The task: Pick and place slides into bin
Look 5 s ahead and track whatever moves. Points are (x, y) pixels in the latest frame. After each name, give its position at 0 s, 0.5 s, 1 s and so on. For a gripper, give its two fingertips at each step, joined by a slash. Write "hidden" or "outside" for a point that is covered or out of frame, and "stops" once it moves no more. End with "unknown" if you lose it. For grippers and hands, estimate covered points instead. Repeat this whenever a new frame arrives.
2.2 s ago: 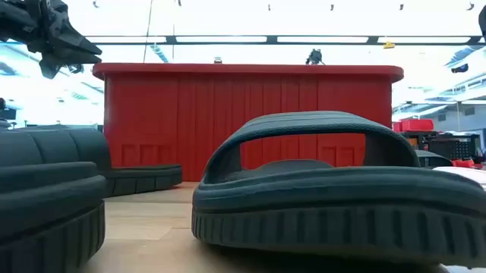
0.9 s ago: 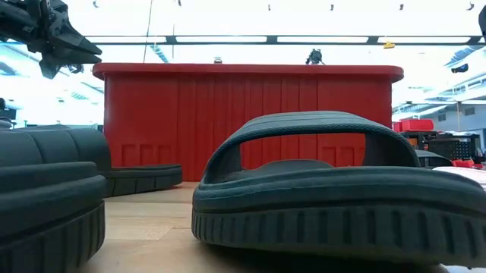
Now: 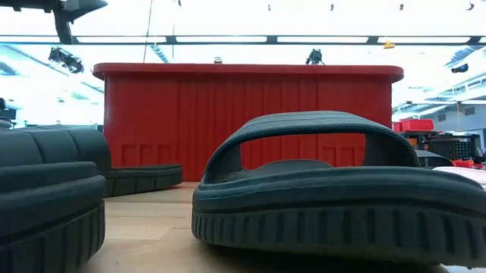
right gripper: outside outside outside outside outside (442, 32)/(448, 36) (424, 35)/(428, 39) (425, 45)/(431, 49) (425, 62)/(434, 66) (427, 65)/(436, 69) (412, 81)/(423, 85)

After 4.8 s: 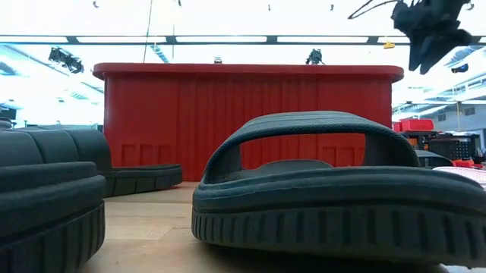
black slide sandal: (420, 165) (420, 165) (420, 165) (420, 165) (424, 165) (430, 165) (436, 165) (440, 166) (443, 165) (451, 165) (454, 165)
red plastic bin: (248, 123) (248, 123) (248, 123) (248, 123) (246, 123) (241, 122) (236, 121) stops
right gripper: (412, 71)/(422, 74) (412, 97)/(424, 101) (415, 129)/(424, 134) (407, 140)/(422, 145) (405, 145)/(420, 149) (407, 145)/(419, 149) (409, 145)/(417, 149) (413, 153)/(422, 155) (416, 152)/(427, 155) (432, 149)/(440, 154) (444, 151)/(452, 155)

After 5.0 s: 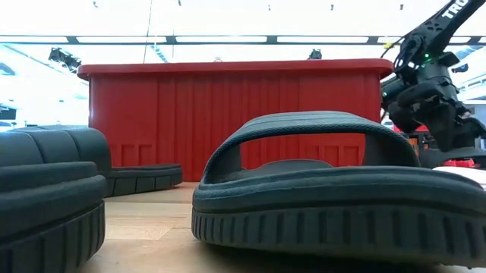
black slide sandal: (454, 165) (456, 163) (452, 161) (451, 122) (424, 50) (356, 11) (272, 53) hidden hidden hidden hidden
right gripper: (444, 151)/(452, 155) (441, 148)/(451, 150) (438, 146)/(444, 148) (448, 98)/(452, 99) (430, 41)/(434, 43) outside (264, 49)/(267, 52) (266, 86)/(269, 89) (271, 112)/(275, 115) (276, 124)/(287, 128) (274, 114)/(288, 118)

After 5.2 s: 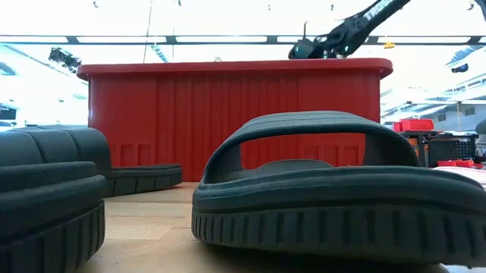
black slide sandal: (339, 193) (339, 193) (339, 193) (318, 190) (285, 185) (295, 187) (320, 194) (308, 122) (264, 8) hidden hidden
right gripper: (271, 105)/(285, 108) (281, 31)/(295, 47) outside (307, 96)/(313, 99) (312, 121)/(284, 109) (308, 139)/(287, 112) (325, 152)/(322, 104) (339, 159)/(348, 99) outside outside (261, 89)/(264, 92)

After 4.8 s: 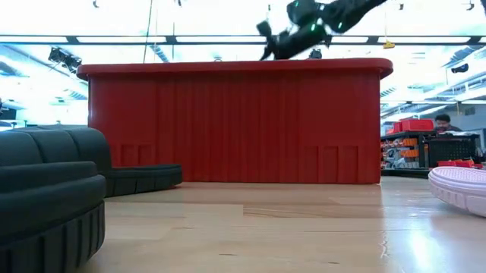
right gripper: (256, 78)/(259, 80) (269, 106)/(272, 108) (281, 124)/(284, 126) (266, 115)/(275, 118) (268, 111)/(277, 115) (279, 124)/(289, 127) (287, 142)/(298, 145) (281, 125)/(292, 128) (276, 111)/(286, 114) (282, 122)/(293, 125) (284, 126)/(295, 129)

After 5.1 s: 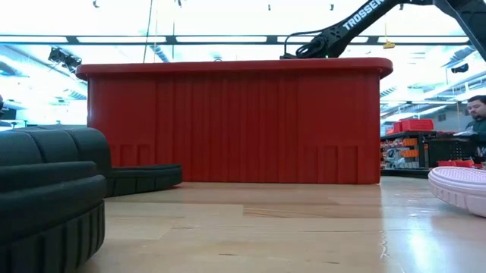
right gripper: (284, 126)/(295, 129) (285, 133)/(296, 136) (287, 137)/(298, 140) (284, 131)/(295, 134) (289, 135)/(300, 138) (290, 135)/(301, 138) (284, 128)/(297, 131) outside outside outside outside

